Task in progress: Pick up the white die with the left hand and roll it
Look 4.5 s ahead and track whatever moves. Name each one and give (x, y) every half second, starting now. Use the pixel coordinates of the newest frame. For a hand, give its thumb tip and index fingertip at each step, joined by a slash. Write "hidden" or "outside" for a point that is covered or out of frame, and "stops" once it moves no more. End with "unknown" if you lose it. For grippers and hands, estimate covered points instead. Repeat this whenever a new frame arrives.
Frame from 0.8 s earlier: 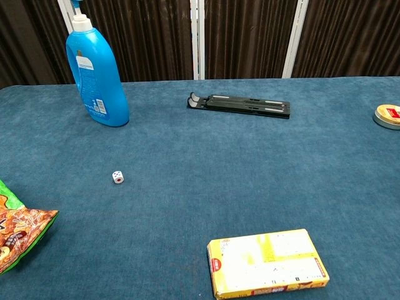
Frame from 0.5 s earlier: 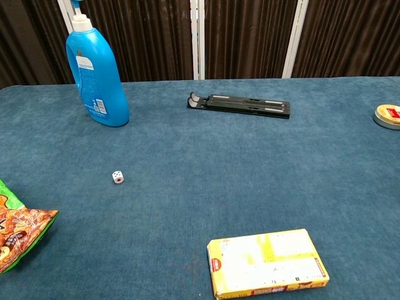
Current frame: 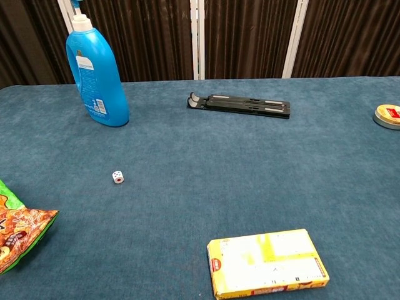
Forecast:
white die: (118, 177) (118, 177) (118, 177) (118, 177) (118, 177) (120, 173) (135, 155) (168, 162) (180, 176) (180, 176)
silver robot hand with orange fingertips: outside (17, 146)/(48, 121) (88, 166)/(115, 146) (97, 179)/(122, 162) (106, 182)/(124, 170) (115, 179)/(127, 171) (129, 155)/(144, 146) (135, 124)/(160, 102) (112, 111)/(141, 79) outside

